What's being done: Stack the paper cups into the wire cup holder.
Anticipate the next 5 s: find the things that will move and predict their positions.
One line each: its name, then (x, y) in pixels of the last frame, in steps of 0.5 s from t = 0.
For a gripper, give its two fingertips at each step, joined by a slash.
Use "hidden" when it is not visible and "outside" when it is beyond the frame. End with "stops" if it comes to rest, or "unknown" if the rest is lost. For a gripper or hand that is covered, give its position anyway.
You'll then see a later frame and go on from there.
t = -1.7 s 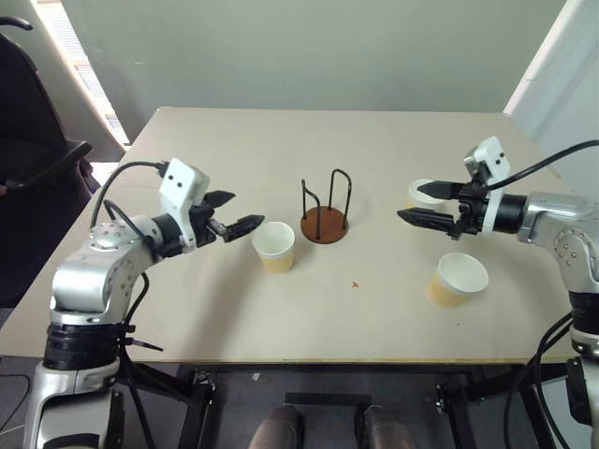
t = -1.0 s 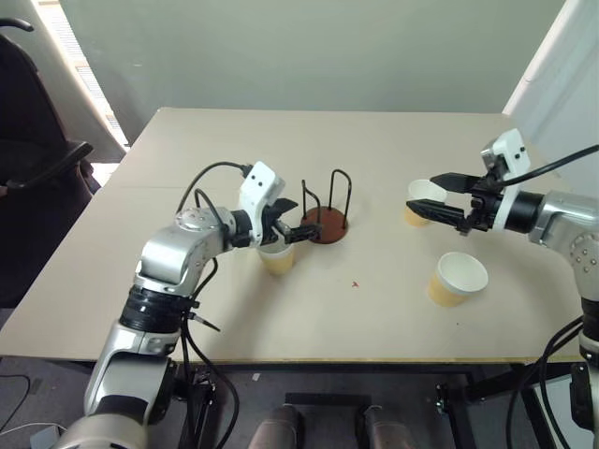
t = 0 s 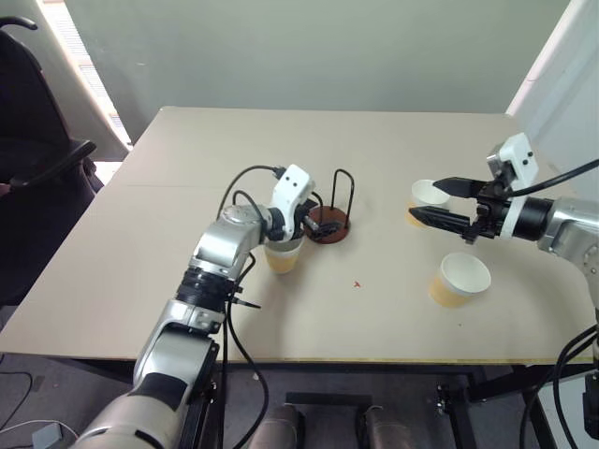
wire cup holder with wooden base: (326, 210) (326, 210) (329, 209) (357, 228) (380, 257) (378, 264) (375, 270) (373, 273) stops
left gripper: (318, 203)/(340, 224) (329, 205)/(341, 217) (336, 201)/(339, 204) (360, 218)/(363, 222) (381, 247)/(384, 253) (370, 252)/(372, 273) (360, 257)/(361, 294) (340, 238)/(343, 282) (302, 200)/(312, 243) (275, 173)/(290, 215) (279, 181)/(291, 224)
right gripper: (432, 183)/(408, 210) (428, 189)/(407, 219) (428, 195)/(410, 229) (438, 213)/(424, 253) (445, 227)/(434, 273) (441, 225)/(430, 270) (437, 222)/(426, 268) (433, 211)/(422, 255) (432, 195)/(421, 234) (430, 186)/(419, 222) (429, 183)/(420, 209)

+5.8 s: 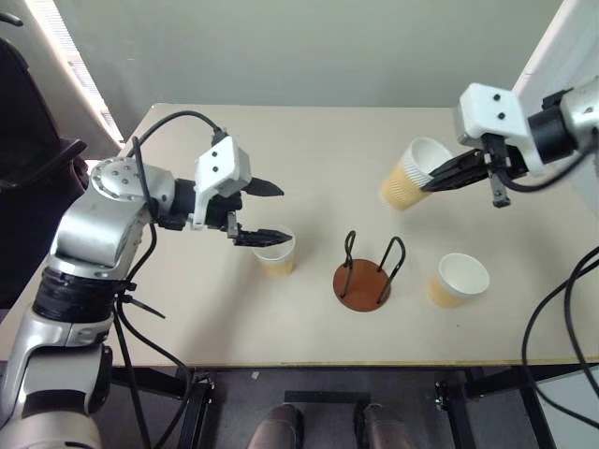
yellow and white paper cup: (416, 174) (391, 205) (379, 240) (369, 268) (369, 268) (369, 268) (369, 268) (369, 268) (369, 268) (370, 269) (375, 271)
yellow and white paper cup: (277, 250) (277, 250) (277, 250) (277, 250) (276, 250) (275, 250) (274, 250) (282, 234) (305, 218) (341, 195) (369, 211)
left gripper: (285, 194)/(293, 238) (290, 197)/(296, 242) (292, 198)/(298, 243) (293, 196)/(299, 243) (287, 214)/(290, 256) (280, 232)/(281, 269) (274, 246)/(272, 280) (288, 246)/(289, 251) (308, 235)/(311, 241) (341, 213)/(345, 220) (365, 228)/(369, 234)
right gripper: (428, 177)/(420, 189) (402, 193)/(402, 216) (388, 206)/(397, 241) (378, 209)/(388, 250) (374, 205)/(383, 248) (371, 201)/(378, 246) (369, 198)/(373, 245) (381, 204)/(384, 247) (406, 197)/(402, 239) (445, 206)/(441, 249) (463, 200)/(456, 248)

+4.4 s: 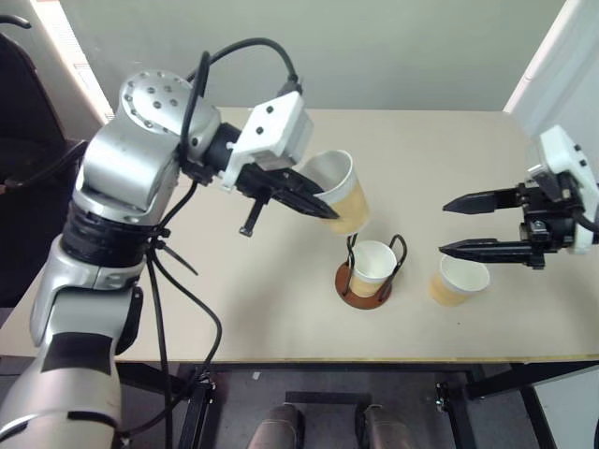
wire cup holder with wooden base: (366, 272) (371, 274) (375, 277) (380, 281) stops
yellow and white paper cup: (369, 268) (374, 270) (379, 273) (385, 277) stops
yellow and white paper cup: (336, 192) (363, 208) (383, 230) (390, 249) (389, 254) (387, 270) stops
yellow and white paper cup: (460, 280) (467, 283) (470, 284) (470, 284) (470, 284) (470, 284) (470, 284) (470, 283) (470, 283) (470, 284) (475, 259)
left gripper: (336, 210)/(340, 217) (360, 225)/(364, 231) (377, 247)/(380, 252) (384, 264)/(385, 270) (385, 267)/(384, 274) (405, 232)/(376, 272) (373, 190)/(355, 239) (321, 207)/(307, 255) (313, 207)/(300, 255) (304, 208)/(293, 256) (301, 210)/(290, 259)
right gripper: (442, 208)/(438, 249) (459, 201)/(453, 248) (474, 202)/(466, 251) (483, 208)/(477, 261) (482, 210)/(477, 262) (475, 214)/(467, 263) (458, 265)/(449, 307) (460, 273)/(450, 310) (466, 275)/(458, 313) (472, 278)/(465, 316) (478, 258)/(472, 286)

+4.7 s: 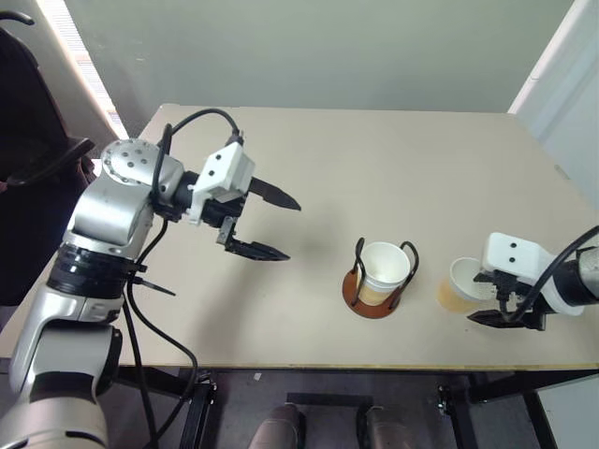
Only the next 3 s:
yellow and white paper cup: (469, 284) (478, 241) (488, 198) (434, 204) (394, 234) (389, 253) (382, 265)
right gripper: (473, 280)/(467, 316) (481, 243)/(475, 266) (490, 206)/(483, 215) (437, 213)/(432, 222) (398, 244)/(395, 253) (394, 254)/(394, 272) (383, 222)/(390, 280)

